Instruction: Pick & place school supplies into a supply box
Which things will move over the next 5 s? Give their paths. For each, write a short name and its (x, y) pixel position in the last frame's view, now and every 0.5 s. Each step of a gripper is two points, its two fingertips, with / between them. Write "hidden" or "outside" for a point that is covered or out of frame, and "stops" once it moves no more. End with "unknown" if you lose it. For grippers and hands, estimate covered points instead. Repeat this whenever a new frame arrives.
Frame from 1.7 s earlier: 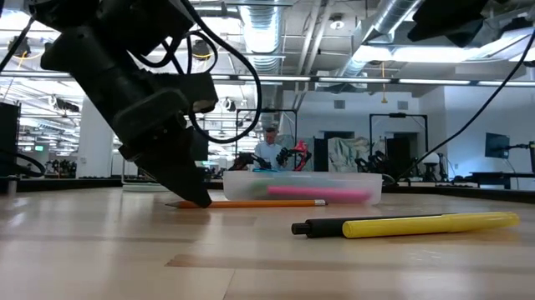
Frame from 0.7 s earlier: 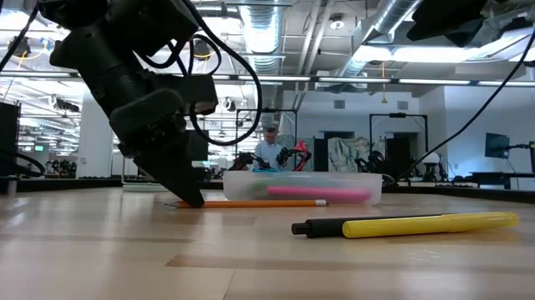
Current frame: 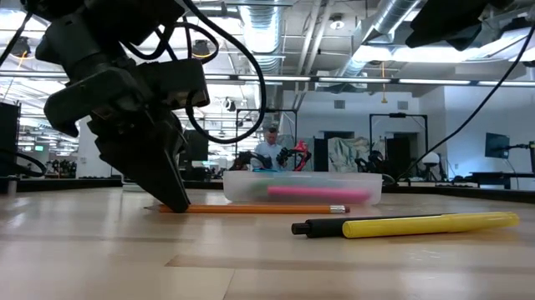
orange pencil: (247, 208) (247, 208) (246, 208) (264, 206) (272, 208) (269, 211) (269, 211) (269, 211) (269, 211) (266, 210) (263, 210)
robot's left gripper: (157, 232)/(156, 232) (160, 231)/(155, 233) (162, 229)/(162, 230) (204, 197)/(204, 197) (231, 170)/(231, 170) (250, 162)/(250, 158) (255, 180)/(255, 177) (265, 212)/(268, 216) (221, 237)/(221, 238) (213, 241)/(212, 242) (208, 243)/(207, 245)

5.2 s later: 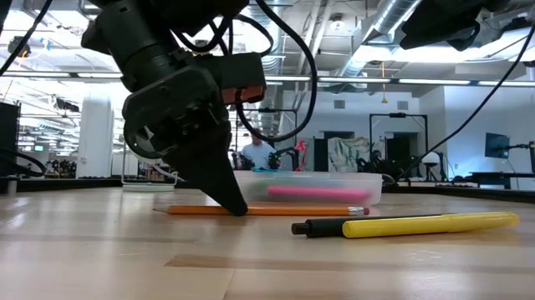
orange pencil: (262, 210) (262, 209) (278, 172) (282, 166) (287, 160) (289, 161) (289, 174) stops
yellow highlighter: (431, 224) (431, 224) (431, 224) (431, 224) (431, 224) (431, 224) (431, 224) (431, 224) (440, 227) (481, 239) (523, 252)
robot's left gripper: (207, 243)/(207, 244) (231, 214)/(231, 214) (254, 172)/(254, 172) (278, 146)/(278, 146) (276, 156)/(276, 156) (286, 152)/(287, 153) (286, 151)/(291, 152) (290, 83)/(293, 78) (256, 76)/(261, 71) (197, 43)/(201, 32) (165, 35)/(171, 23)
robot's right gripper: (405, 34)/(403, 47) (405, 34)/(403, 47) (405, 34)/(403, 47) (405, 34)/(403, 47) (405, 34)/(403, 47) (403, 35)/(402, 47) (417, 28)/(413, 42) (478, 80)/(455, 95) (440, 127)/(419, 136) (413, 188)/(395, 191) (434, 220)/(410, 218)

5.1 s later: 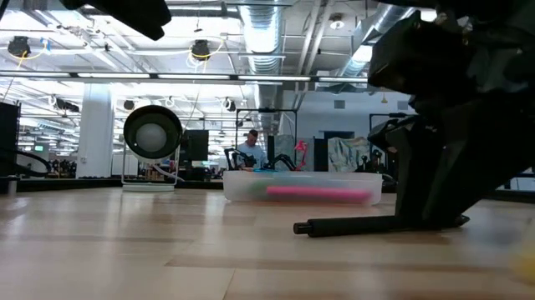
black pen: (381, 224) (363, 206) (344, 187) (324, 166) (302, 139) hidden hidden hidden hidden hidden hidden
yellow highlighter: (531, 254) (531, 245) (531, 236) (532, 229) stops
robot's left gripper: (163, 35)/(168, 22) (163, 35)/(169, 23) (162, 37)/(168, 28) (165, 37)/(172, 30) (169, 35)/(176, 28) (168, 36)/(175, 29) (177, 38)/(186, 32) (188, 43)/(200, 36) (203, 33)/(218, 20) (207, 29)/(222, 16) (207, 29)/(222, 16)
robot's right gripper: (427, 223)/(404, 221) (412, 226)/(407, 225) (385, 216)/(384, 216) (342, 159)/(342, 159) (314, 146)/(314, 147) (314, 153)/(316, 155) (344, 94)/(339, 98) (521, 88)/(490, 96) outside outside/(527, 190) outside/(486, 194)

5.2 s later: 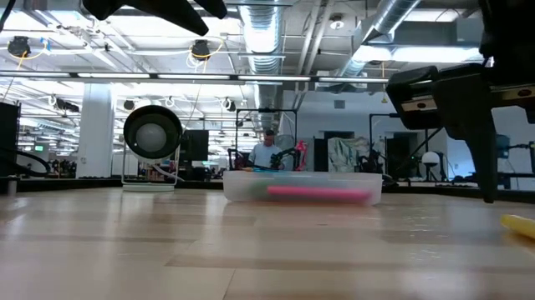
yellow highlighter: (532, 229) (533, 232) (521, 233) (489, 231) (449, 224) (395, 196) (355, 179) (354, 212) (354, 212) (345, 212) (328, 212)
robot's left gripper: (207, 29)/(222, 16) (207, 29)/(222, 15) (207, 29)/(222, 15) (207, 30)/(221, 17) (203, 32)/(217, 21) (201, 34)/(213, 25) (193, 38)/(204, 31) (189, 40)/(199, 33) (190, 38)/(200, 32) (188, 39)/(198, 34) (184, 41)/(194, 37)
robot's right gripper: outside/(493, 194) outside/(526, 235) outside/(508, 239) (506, 238)/(495, 237) (461, 232)/(457, 232) (401, 188)/(400, 188) (335, 130)/(335, 130) (352, 122)/(350, 124) (358, 165)/(351, 173) (376, 214)/(371, 215) (385, 217)/(384, 217)

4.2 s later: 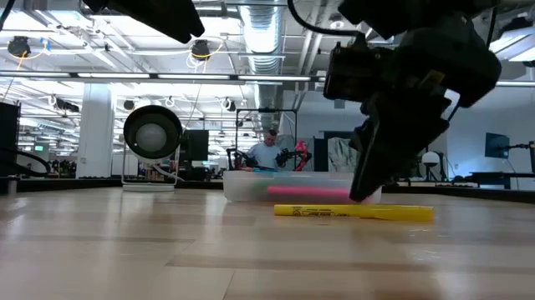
yellow highlighter: (354, 212) (338, 212) (322, 212) (239, 217) (216, 219) (220, 218) (229, 220) (237, 221) (228, 216) (267, 187) (303, 157)
robot's left gripper: (189, 38)/(199, 33) (186, 40)/(196, 36) (184, 41)/(194, 37) (184, 41)/(194, 37) (160, 88)/(168, 81) (192, 147)/(193, 137) (237, 171)/(233, 166) (215, 228)/(209, 235) (203, 236)/(202, 237) (248, 204)/(248, 204) (300, 153)/(301, 153)
robot's right gripper: (365, 190)/(357, 196) (383, 218)/(380, 218) (384, 207)/(383, 207) (349, 146)/(349, 146) (337, 102)/(337, 102) (351, 102)/(345, 107) (378, 108)/(365, 117) (398, 115)/(386, 124) (429, 114)/(415, 124) (445, 110)/(430, 121) (476, 116)/(459, 127)

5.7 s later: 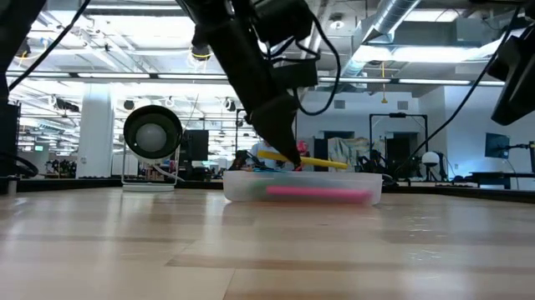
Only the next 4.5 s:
yellow highlighter: (303, 160) (305, 165) (308, 170) (308, 172) stops
robot's left gripper: (297, 158)/(298, 159) (298, 157)/(300, 159) (295, 122)/(301, 122) (227, 150)/(230, 153) (228, 131)/(232, 131) (222, 114)/(227, 115) (214, 127)/(219, 127) (209, 121)/(214, 121) (191, 114)/(197, 115) (188, 95)/(194, 94)
robot's right gripper: (518, 107)/(501, 119) (506, 110)/(493, 121) (417, 119)/(416, 123) (367, 139)/(372, 140) (307, 150)/(314, 155) (293, 141)/(301, 147) (294, 148)/(303, 153) (290, 172)/(299, 175) (292, 172)/(302, 175) (304, 161)/(308, 161)

